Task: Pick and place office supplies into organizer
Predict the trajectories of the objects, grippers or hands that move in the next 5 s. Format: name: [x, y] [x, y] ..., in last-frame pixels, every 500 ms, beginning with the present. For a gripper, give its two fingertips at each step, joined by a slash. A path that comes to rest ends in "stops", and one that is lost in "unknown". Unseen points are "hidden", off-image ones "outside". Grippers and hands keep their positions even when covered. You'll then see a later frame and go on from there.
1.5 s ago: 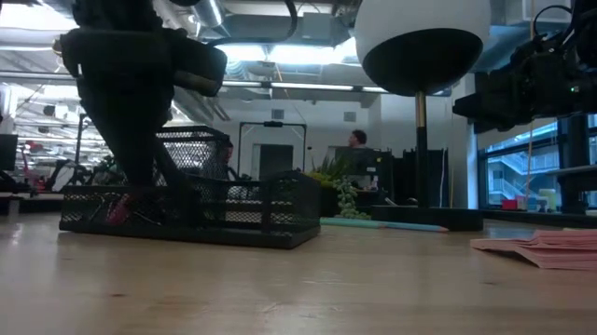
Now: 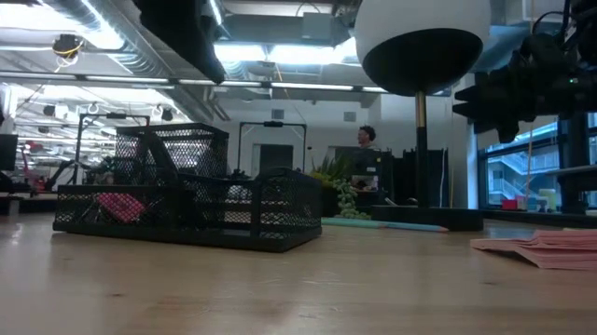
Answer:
robot's left gripper: [220, 80]/[216, 76] [244, 85]/[240, 81] [248, 95]/[246, 92] [248, 97]/[246, 94] [246, 102]/[244, 99] [246, 102]/[244, 100] [245, 101]/[243, 98] [243, 96]/[240, 92] [243, 94]/[239, 90] [247, 82]/[243, 78] [270, 50]/[264, 43]
robot's right gripper: [459, 94]/[458, 106] [463, 86]/[458, 98] [463, 87]/[461, 95] [460, 127]/[464, 135] [490, 137]/[498, 146] [516, 150]/[524, 162] [519, 114]/[518, 140] [589, 83]/[564, 117] outside outside outside/[584, 183]

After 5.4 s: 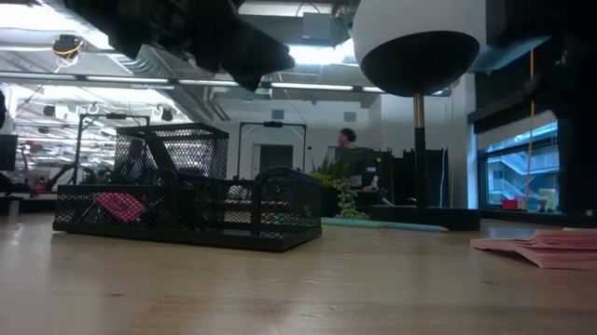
pink sticky note pad: [548, 249] [539, 252] [535, 255] [533, 256] [529, 257] [523, 259] [519, 259] [517, 258] [511, 257] [492, 254] [485, 246]
robot's left gripper: [293, 59]/[287, 52] [306, 31]/[300, 22] [380, 73]/[376, 65] [439, 156]/[440, 149] [448, 213]/[453, 209] [439, 242]/[445, 237] [442, 244]/[447, 238] [443, 243]/[451, 237] [441, 242]/[455, 226] [434, 248]/[447, 229] [429, 251]/[438, 221]
robot's right gripper: outside/[585, 203] outside outside outside outside outside/[589, 281] outside/[564, 272] outside/[562, 271] outside/[552, 267] [561, 274]/[517, 258] [528, 274]/[495, 259]

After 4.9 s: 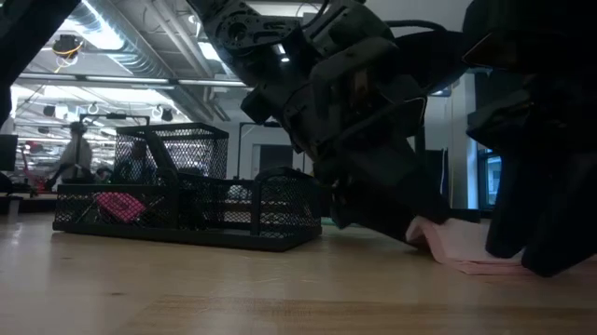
pink binder clip: [118, 207] [117, 207] [117, 207] [117, 207] [117, 207] [117, 207] [117, 207] [117, 207] [117, 207] [106, 209] [104, 209]
pink sticky note pad: [488, 248] [471, 236] [470, 235] [469, 233] [428, 206] [360, 160] [292, 115] [247, 149] [248, 165] [250, 183] [253, 195]
robot's left gripper: [429, 251]/[439, 223] [439, 229]/[445, 185] [450, 228]/[459, 201] [456, 210]/[462, 194] [457, 201]/[457, 199] [439, 141]/[439, 139] [278, 81]/[278, 80] [250, 126]/[249, 126] [238, 141]/[237, 139] [252, 160]/[251, 159] [255, 188]/[252, 184]
robot's right gripper: [529, 270]/[496, 255] [518, 271]/[488, 257] [518, 271]/[488, 257] [520, 272]/[489, 257] [524, 269]/[490, 257] outside/[523, 176] outside/[558, 173] outside/[551, 173] [551, 164]/[522, 173] [544, 163]/[516, 172] [543, 160]/[514, 171]

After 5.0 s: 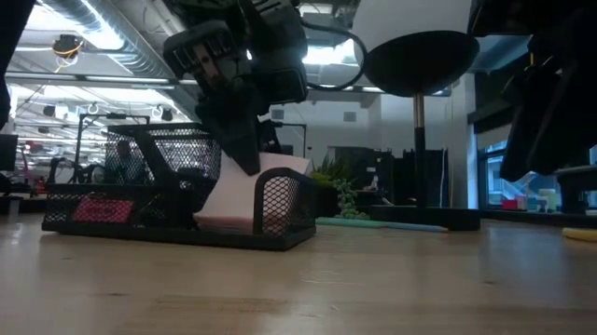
pink sticky note pad: [253, 195] [245, 203] [237, 211] [232, 216] stops
light blue pen: [409, 226] [409, 226] [409, 226] [409, 226] [409, 226] [409, 226] [399, 227] stops
robot's left gripper: [255, 188]/[252, 184] [265, 183]/[254, 172] [277, 170]/[265, 169] [275, 88]/[269, 86] [240, 102]/[236, 100] [242, 94]/[240, 90] stops
robot's right gripper: [543, 160]/[514, 171] [543, 160]/[513, 170] [543, 160]/[512, 170] [457, 149]/[458, 156] [391, 154]/[405, 152] [366, 199]/[389, 195] [364, 231]/[390, 223] [362, 232]/[388, 225] [345, 218]/[371, 212] [339, 211]/[366, 206] [344, 216]/[370, 212]

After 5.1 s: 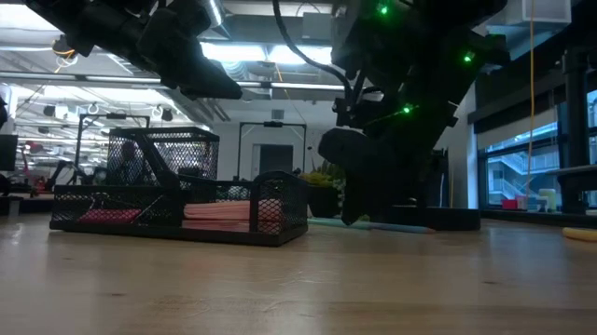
pink binder clip: [110, 214] [110, 214] [110, 214] [110, 214] [110, 214] [110, 214] [110, 214] [150, 216] [168, 217] stops
black mesh desk organizer: [178, 195] [178, 195] [178, 195] [178, 195] [178, 195] [178, 195] [178, 195] [221, 197] [240, 198] stops
pink sticky note pad: [232, 216] [232, 216] [232, 216] [232, 216] [232, 216] [232, 216] [232, 216] [272, 218] [290, 219] stops
robot's left gripper: [241, 95]/[240, 90] [241, 95]/[240, 90] [240, 97]/[238, 93] [240, 98]/[238, 93] [240, 98]/[238, 93] [239, 99]/[237, 95] [219, 135]/[217, 134] [233, 162]/[228, 166] [238, 169]/[234, 175] [239, 151]/[235, 152] [243, 161]/[236, 165]
robot's right gripper: [347, 220]/[373, 215] [347, 228]/[373, 222] [346, 233]/[373, 227] [338, 230]/[362, 227] [345, 230]/[357, 228] [356, 235]/[357, 235] [367, 242]/[367, 242] [364, 242]/[364, 242] [363, 242]/[363, 242] [363, 242]/[363, 242] [356, 241]/[357, 241]

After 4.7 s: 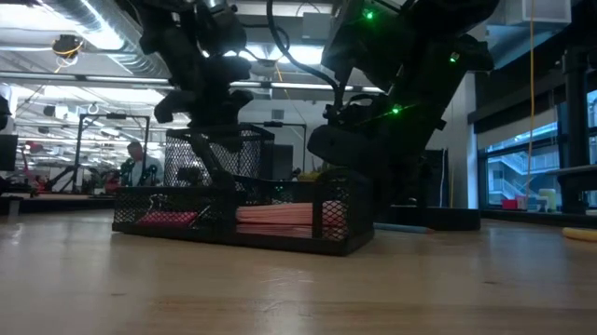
pink sticky note pad: [291, 219] [291, 219] [291, 219] [290, 219] [288, 219] [285, 219] [281, 219] stops
mint green pen: hidden hidden hidden hidden hidden hidden hidden [286, 134] [265, 90] [244, 71] [224, 84]
robot's left gripper: [241, 150]/[237, 152] [240, 181]/[230, 186] [254, 200]/[245, 205] [258, 200]/[250, 204] [256, 201]/[254, 202] [255, 201]/[253, 202] [256, 193]/[255, 193] [241, 127]/[239, 128] [227, 69]/[226, 71] [200, 25]/[199, 27] [178, 38]/[177, 41]
robot's right gripper: [361, 241]/[361, 241] [356, 241]/[356, 241] [354, 240]/[354, 240] [352, 239]/[352, 239] [352, 239]/[352, 239] [340, 233]/[343, 233] [338, 205]/[355, 203] [401, 211]/[418, 205] [448, 213]/[465, 205] [441, 213]/[459, 206] [429, 212]/[448, 208]

